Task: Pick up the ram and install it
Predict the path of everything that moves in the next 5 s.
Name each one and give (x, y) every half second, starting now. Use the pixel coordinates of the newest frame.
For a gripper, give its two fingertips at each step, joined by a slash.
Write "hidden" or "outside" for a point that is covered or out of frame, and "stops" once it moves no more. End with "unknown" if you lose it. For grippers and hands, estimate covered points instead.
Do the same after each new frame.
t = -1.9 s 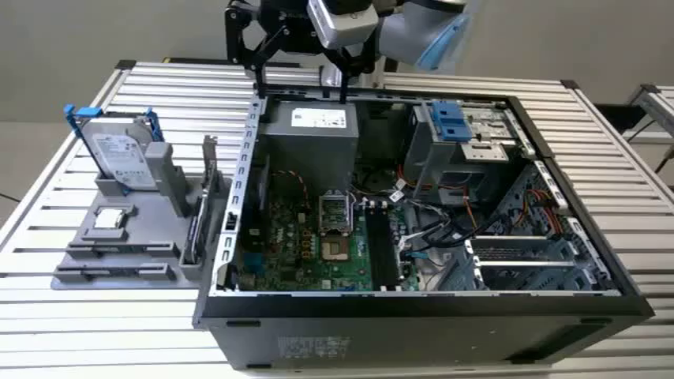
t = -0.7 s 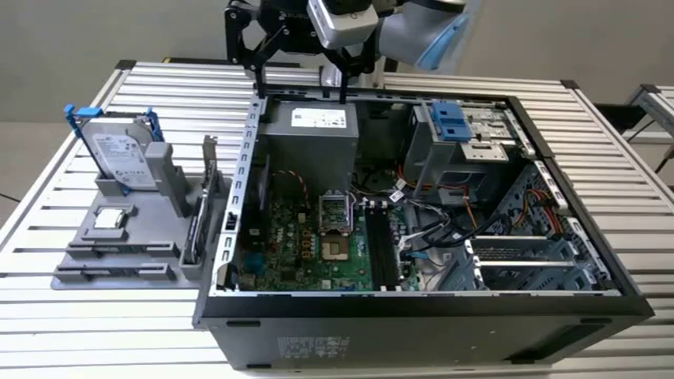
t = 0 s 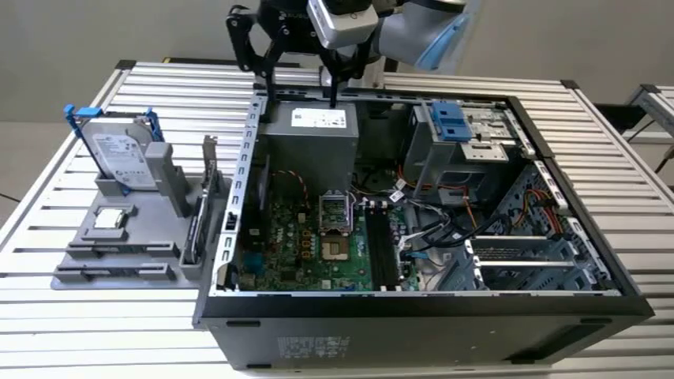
gripper: (304, 105)/(304, 105) (304, 105)/(304, 105) (304, 106)/(304, 106) (304, 106)/(304, 106) (297, 105)/(297, 105) (290, 104)/(290, 104) (284, 104)/(284, 104) (277, 104)/(277, 104) (271, 103)/(271, 103) (264, 103)/(264, 103) (257, 103)/(257, 103)

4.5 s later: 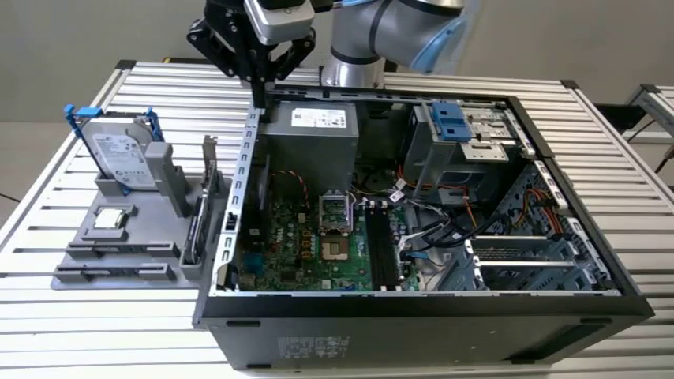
gripper: (264, 103)/(264, 103) (257, 103)/(257, 103) (251, 102)/(251, 102) (245, 102)/(245, 102) (239, 101)/(239, 101) (232, 100)/(232, 100) (225, 100)/(225, 100) (217, 99)/(217, 99) (209, 99)/(209, 99) (202, 98)/(202, 98) (197, 97)/(197, 97)

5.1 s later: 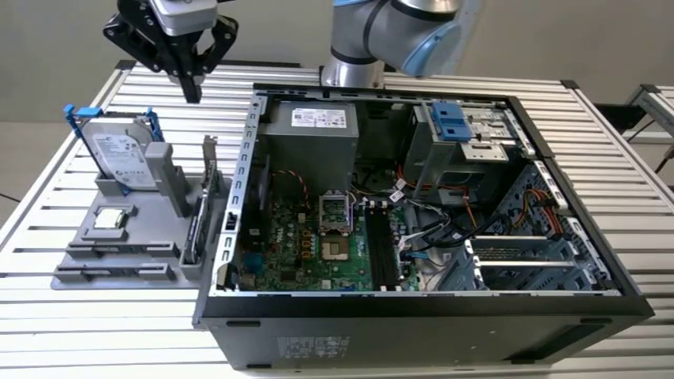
gripper: (196, 97)/(196, 97) (190, 96)/(190, 96) (183, 95)/(183, 95) (176, 94)/(176, 94) (169, 94)/(169, 94) (162, 93)/(162, 93) (154, 93)/(154, 93) (146, 92)/(146, 92) (138, 92)/(138, 92) (129, 91)/(129, 91) (120, 91)/(120, 91)

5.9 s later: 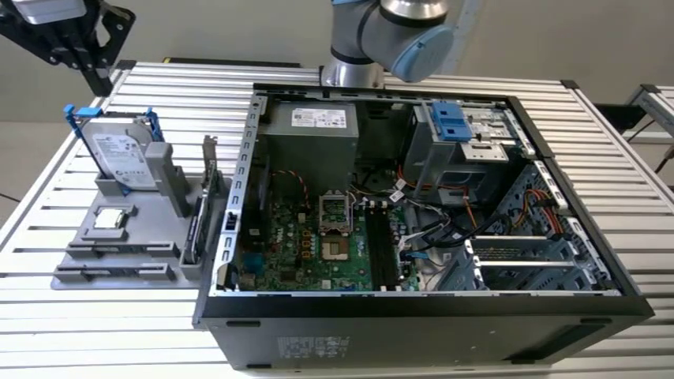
gripper: (105, 90)/(105, 90) (98, 90)/(98, 90) (92, 89)/(92, 89) (90, 89)/(90, 89) (90, 89)/(90, 89) (87, 91)/(87, 91) (85, 93)/(85, 93) (83, 95)/(83, 95) (81, 98)/(81, 98) (79, 102)/(79, 102) (76, 105)/(76, 105)

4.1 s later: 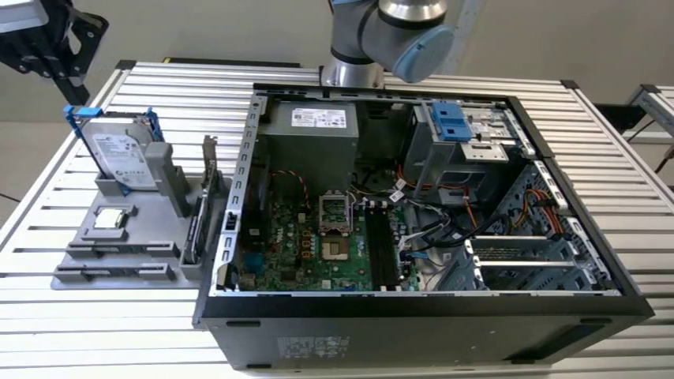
gripper: (81, 99)/(81, 99) (78, 102)/(78, 102) (76, 106)/(76, 106) (74, 110)/(74, 110) (71, 114)/(71, 114) (67, 119)/(67, 119) (64, 124)/(64, 124) (60, 130)/(60, 130) (56, 136)/(56, 136) (52, 141)/(52, 141) (48, 147)/(48, 147)

